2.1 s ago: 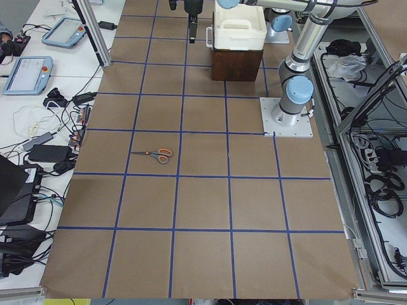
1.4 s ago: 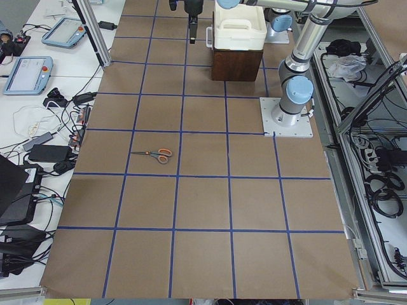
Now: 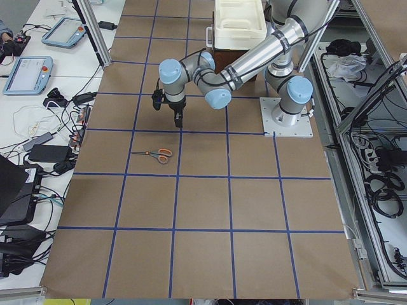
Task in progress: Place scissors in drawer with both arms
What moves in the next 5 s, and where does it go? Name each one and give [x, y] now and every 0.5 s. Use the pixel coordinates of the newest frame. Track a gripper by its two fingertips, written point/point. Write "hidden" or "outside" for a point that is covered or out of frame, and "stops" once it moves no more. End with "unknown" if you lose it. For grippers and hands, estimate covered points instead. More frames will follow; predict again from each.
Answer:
robot's left gripper: [181, 126]/[181, 111] [162, 149]/[163, 134] [153, 161]/[156, 147] [148, 164]/[151, 149] [148, 163]/[150, 149] [150, 161]/[152, 147] [153, 161]/[155, 147] [154, 159]/[155, 150] stops
robot's right gripper: [182, 0]/outside [184, 13]/[197, 6] [188, 26]/[201, 20] [190, 35]/[204, 29] [191, 39]/[205, 32] [192, 40]/[206, 35] [192, 42]/[206, 36] [194, 42]/[208, 36] [196, 43]/[210, 37] stops

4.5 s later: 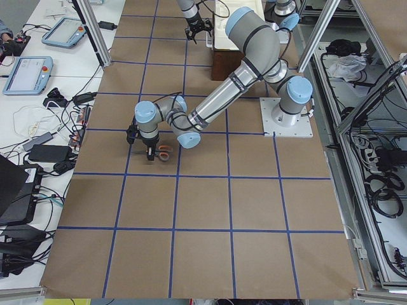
orange-handled scissors: [156, 153] [156, 154] [156, 154] [156, 154] [156, 153] [159, 136] [166, 105] [172, 75] [179, 65] [185, 55] [192, 45]
wooden drawer with white handle: [226, 41] [226, 41] [226, 41] [226, 41] [224, 41] [222, 41] [221, 41] [219, 41] [215, 41] [211, 41] [208, 41]
robot's left gripper: [153, 156]/[154, 150] [153, 157]/[155, 148] [154, 158]/[155, 148] [154, 156]/[154, 150] [153, 155]/[154, 150] [152, 146]/[153, 141] [160, 108]/[162, 104] [169, 71]/[173, 68] [180, 52]/[185, 49] [190, 46]/[196, 44] [190, 45]/[196, 44]
robot's right gripper: [197, 44]/[211, 38] [197, 45]/[210, 38] [197, 46]/[211, 39] [197, 47]/[210, 40] [194, 47]/[208, 41] [191, 46]/[204, 40] [188, 46]/[202, 40] [186, 47]/[199, 42] [182, 47]/[195, 42] [178, 47]/[192, 41] [176, 47]/[190, 41]

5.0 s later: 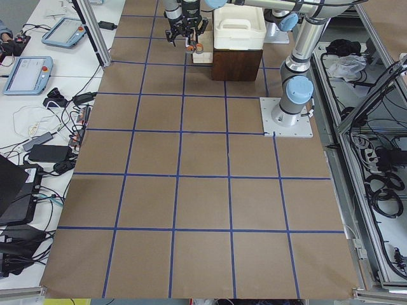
orange-handled scissors: [192, 44] [188, 45] [186, 44] [186, 42] [187, 38] [189, 35] [188, 32] [190, 32] [194, 33] [197, 34] [198, 36]
wooden drawer with white handle: [207, 41] [204, 41] [201, 41] [199, 41] stops
robot's left gripper: [190, 45]/[196, 44] [186, 44]/[193, 43] [181, 46]/[187, 46] [182, 41]/[188, 41] [185, 34]/[191, 35] [186, 33]/[192, 33] [186, 31]/[192, 31] [187, 28]/[193, 28] [192, 29]/[197, 30] [195, 32]/[200, 32] [196, 35]/[201, 35]
robot's right gripper: [176, 47]/[189, 41] [172, 46]/[186, 41] [169, 46]/[183, 41] [167, 46]/[181, 41] [165, 46]/[179, 41] [164, 41]/[178, 36] [163, 25]/[177, 20] [168, 5]/outside outside outside outside

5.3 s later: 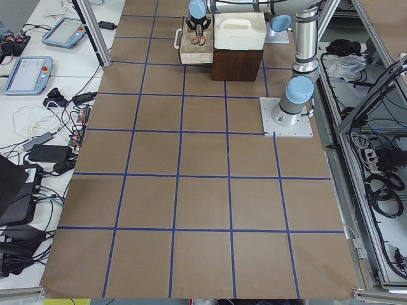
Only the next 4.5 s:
robot's left gripper: [197, 36]/[202, 35] [198, 35]/[204, 35] [195, 34]/[205, 33] [185, 27]/[197, 26] [177, 23]/[188, 20] [174, 32]/[184, 26] [184, 41]/[189, 31] [185, 42]/[187, 29] [190, 39]/[190, 26] [193, 40]/[193, 26]

